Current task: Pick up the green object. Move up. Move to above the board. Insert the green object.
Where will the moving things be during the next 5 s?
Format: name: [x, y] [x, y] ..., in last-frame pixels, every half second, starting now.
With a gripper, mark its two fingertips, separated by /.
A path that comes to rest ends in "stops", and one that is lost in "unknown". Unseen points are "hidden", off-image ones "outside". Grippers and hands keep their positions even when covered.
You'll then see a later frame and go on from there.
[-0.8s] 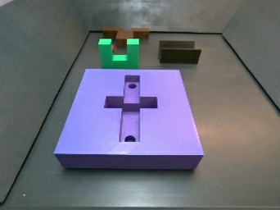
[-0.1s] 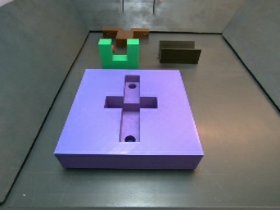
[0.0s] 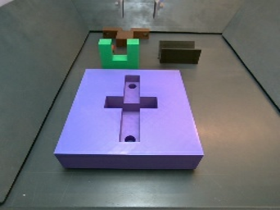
green U-shaped block: [119, 57] [119, 57] [119, 57] [119, 57] [120, 57] [121, 57] [123, 57] [124, 57] [125, 50] [120, 14] hidden
robot gripper: [122, 18]/[154, 18] [120, 31]/[153, 32] [118, 44]/[153, 45] [118, 51]/[152, 52] [119, 52]/[151, 54] [124, 54]/[148, 55] [129, 57]/[145, 57] [130, 57]/[145, 57] [131, 49]/[146, 49] outside outside

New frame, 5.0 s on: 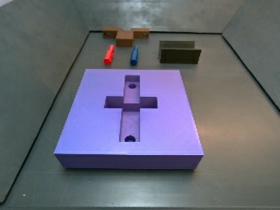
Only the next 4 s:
green U-shaped block: hidden hidden hidden [121, 19] [132, 48] [139, 74] [134, 81] [131, 81] [131, 88]
robot gripper: outside outside outside [132, 14]/[161, 13] [143, 47]/[169, 46] [149, 77]/[173, 76] [144, 84]/[167, 84] [140, 83]/[163, 83] [140, 91]/[162, 91]

